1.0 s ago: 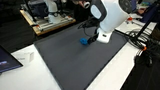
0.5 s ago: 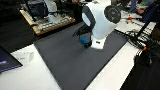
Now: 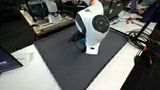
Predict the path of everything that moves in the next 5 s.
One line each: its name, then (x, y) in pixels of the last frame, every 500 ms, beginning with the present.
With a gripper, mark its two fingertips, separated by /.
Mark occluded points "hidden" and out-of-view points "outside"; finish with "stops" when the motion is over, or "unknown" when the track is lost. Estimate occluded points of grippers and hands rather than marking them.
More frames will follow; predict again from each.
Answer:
gripper: (84, 51)/(91, 45) (82, 52)/(89, 46) (80, 51)/(86, 44) (78, 49)/(84, 42) (78, 47)/(83, 40) (77, 46)/(82, 39) (76, 45)/(81, 38) (76, 43)/(81, 36) (75, 42)/(81, 35) (75, 39)/(81, 34) (75, 36)/(82, 31)

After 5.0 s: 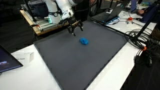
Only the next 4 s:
gripper: (75, 36)/(82, 31) (77, 33)/(83, 29) (78, 30)/(84, 28) (77, 32)/(83, 29) (77, 31)/(83, 29) (78, 27)/(84, 25) (81, 18)/(88, 17) (82, 16)/(89, 15) (82, 17)/(89, 16)

